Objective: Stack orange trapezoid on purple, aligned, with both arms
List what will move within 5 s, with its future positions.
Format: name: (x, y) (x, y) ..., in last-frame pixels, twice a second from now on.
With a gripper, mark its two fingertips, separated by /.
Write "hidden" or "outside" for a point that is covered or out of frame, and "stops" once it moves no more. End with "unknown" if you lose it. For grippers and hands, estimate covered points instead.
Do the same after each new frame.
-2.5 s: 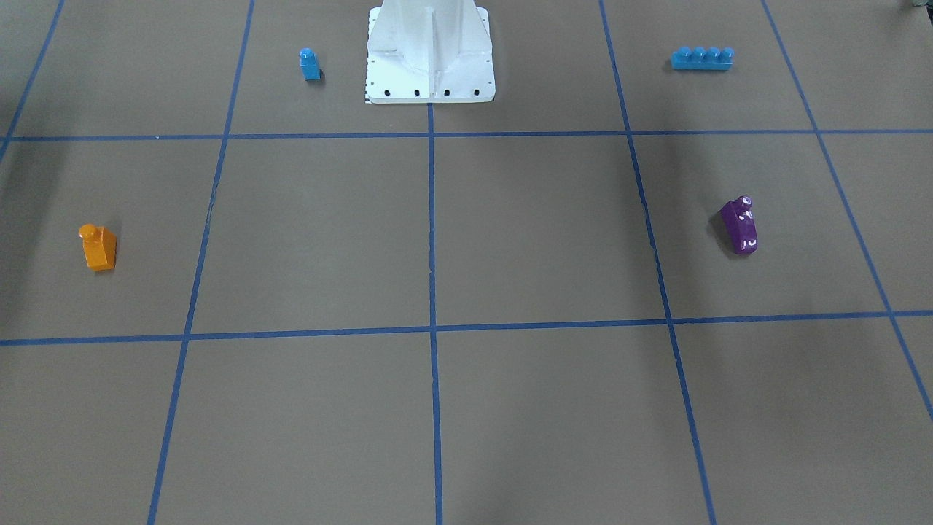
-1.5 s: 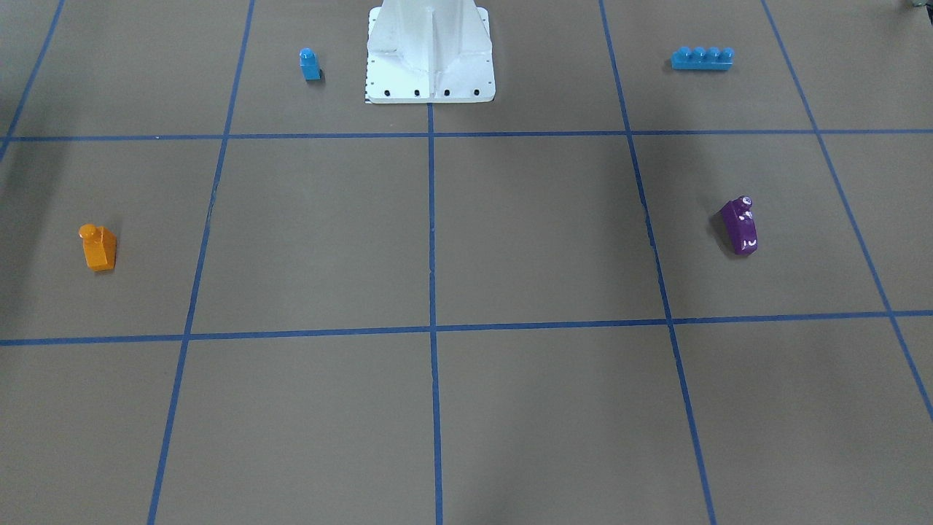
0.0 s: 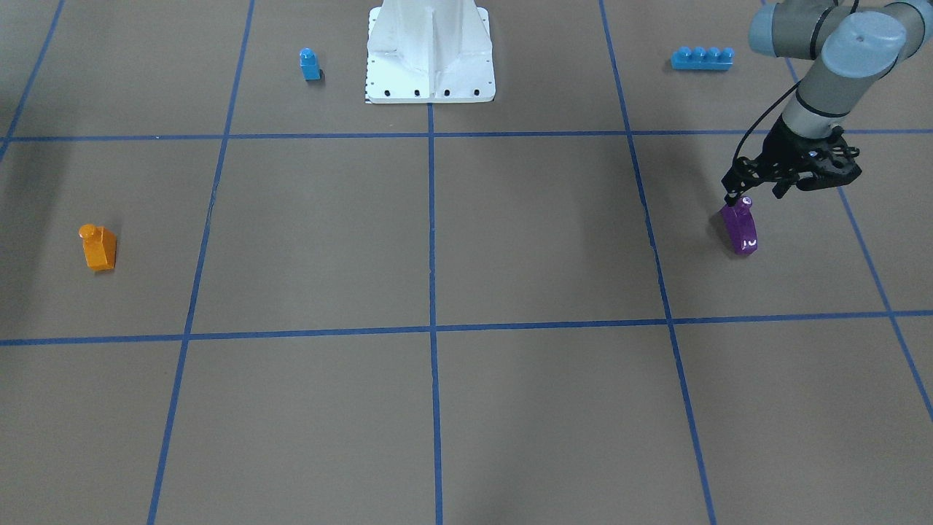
purple trapezoid block: (739, 226) (733, 225) (727, 223) (720, 222) (599, 238) (480, 261) (429, 286) stops
robot's left gripper: (774, 199)/(729, 206) (755, 215)/(711, 221) (746, 220)/(721, 223) (724, 213)/(707, 215) (626, 224)/(607, 221) (494, 251)/(475, 244) (442, 279)/(424, 272) (435, 278)/(416, 273) (436, 277)/(418, 272) (442, 277)/(414, 269) (450, 279)/(399, 264)

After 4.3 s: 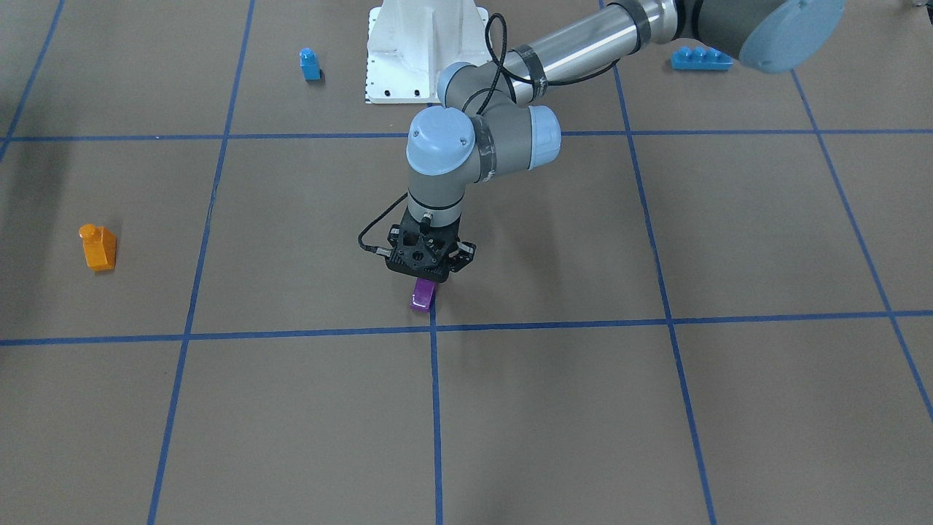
orange trapezoid block: (98, 248) (98, 248) (98, 248) (98, 248) (98, 248) (98, 248) (98, 248) (98, 248) (110, 247) (153, 245) (226, 246)
robot's left gripper: (437, 276)/(419, 271) (450, 279)/(402, 265) (458, 266)/(403, 252) (500, 232)/(439, 219) (544, 223)/(482, 210) (556, 225)/(496, 214) (558, 227)/(498, 215) (556, 227)/(496, 215) (556, 226)/(496, 215) (584, 224)/(523, 213) (711, 223)/(649, 210)
robot's right gripper: outside outside outside (21, 218)/outside (95, 219)/(40, 227) (124, 230)/(70, 238) (131, 242)/(81, 250) (127, 244)/(86, 250) (116, 244)/(97, 246) (154, 234)/(133, 236) (265, 240)/(243, 241)

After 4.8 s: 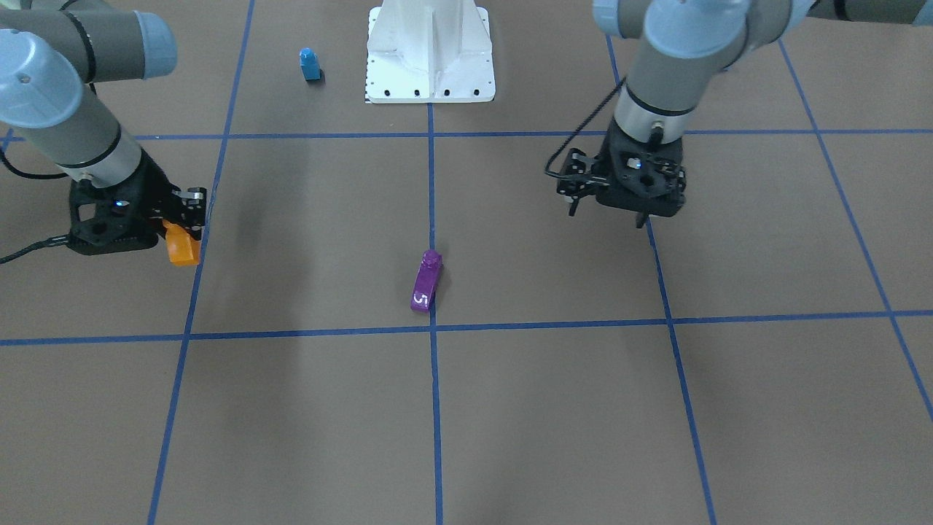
orange trapezoid block: (181, 244) (306, 250) (421, 255) (423, 258) (425, 261) stops
robot's left gripper: (654, 225)/(593, 212) (808, 214)/(743, 201) (870, 206)/(803, 193) (874, 203)/(807, 190) (877, 201)/(810, 189) (880, 196)/(814, 184) (885, 195)/(818, 183) (887, 195)/(819, 183) (894, 193)/(827, 181) outside/(911, 181) outside
robot's right gripper: (214, 237)/(191, 239) (363, 243)/(342, 242) (435, 254)/(415, 250) (441, 260)/(422, 256) (439, 263)/(421, 258) (437, 267)/(418, 262) (440, 272)/(422, 267) (450, 272)/(416, 265) (463, 252)/(408, 243) (348, 233)/(286, 232) (94, 257)/(22, 266)

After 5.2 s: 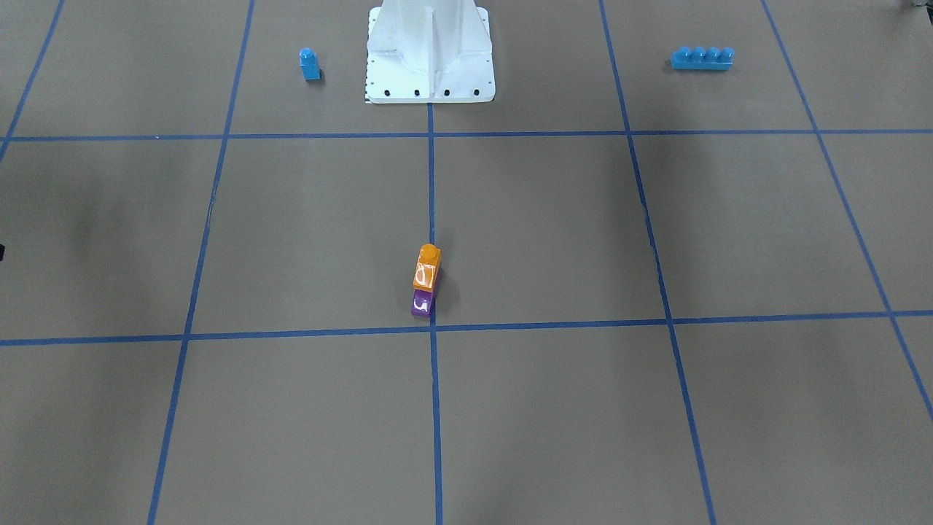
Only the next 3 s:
robot's right gripper: (3, 256)/outside outside outside outside outside outside outside

